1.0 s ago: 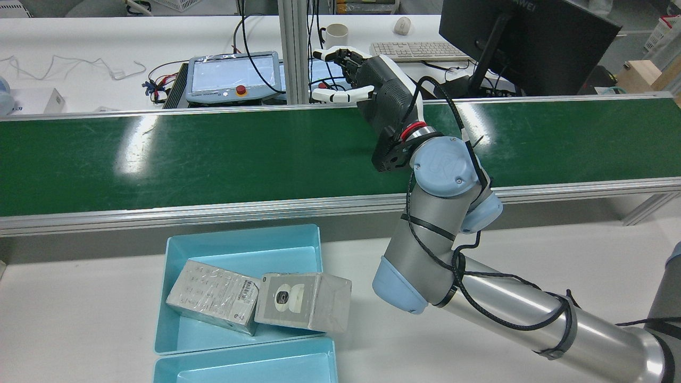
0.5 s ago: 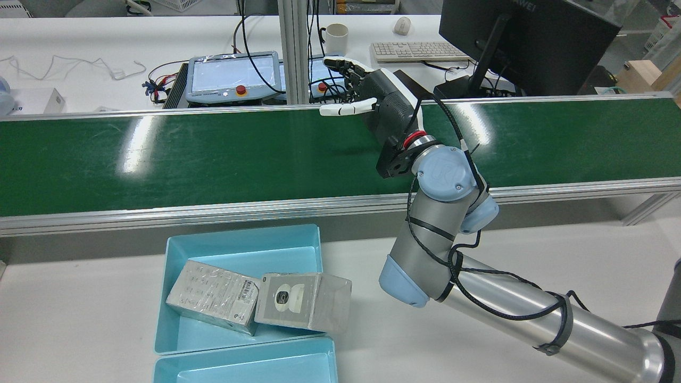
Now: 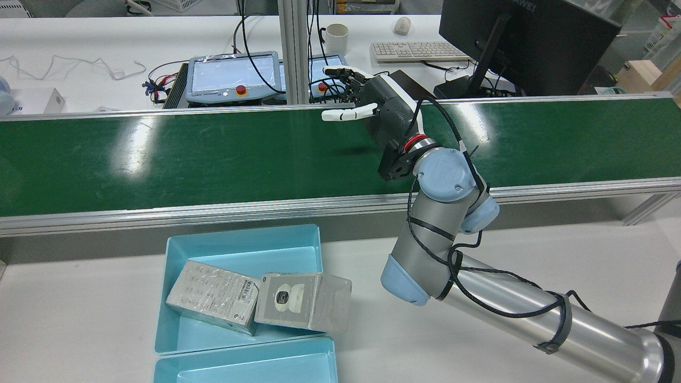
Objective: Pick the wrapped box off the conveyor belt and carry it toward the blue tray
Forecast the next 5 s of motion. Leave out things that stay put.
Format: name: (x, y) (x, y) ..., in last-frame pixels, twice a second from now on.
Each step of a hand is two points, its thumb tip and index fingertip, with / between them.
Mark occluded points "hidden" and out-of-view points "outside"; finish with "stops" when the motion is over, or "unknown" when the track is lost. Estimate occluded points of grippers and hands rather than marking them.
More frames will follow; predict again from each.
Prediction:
white wrapped box: hidden hidden (9, 127) (32, 119) (56, 118) (102, 116) (132, 114) (170, 113) (214, 111) (235, 111) (271, 109)
grey wrapped box with product picture: (304, 302) (304, 302) (305, 300) (276, 297) (155, 301) (64, 278) (42, 275) stops

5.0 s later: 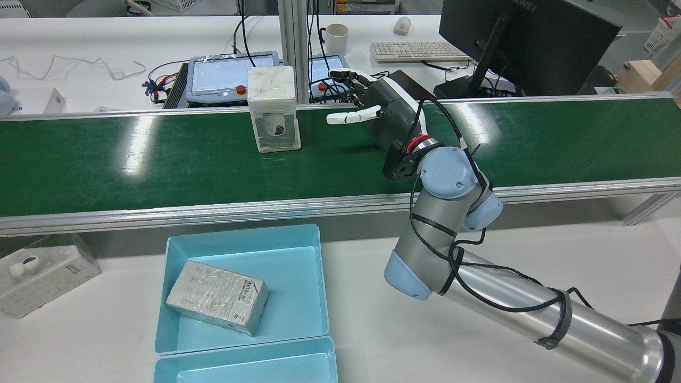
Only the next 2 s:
white wrapped box: (273, 109) (324, 108) (309, 128) (294, 148) (285, 159)
five-fingered robot hand: (327, 119)/(328, 73) (325, 122)/(328, 77) (312, 149)/(310, 90) (298, 176)/(292, 104) (291, 190)/(282, 112)

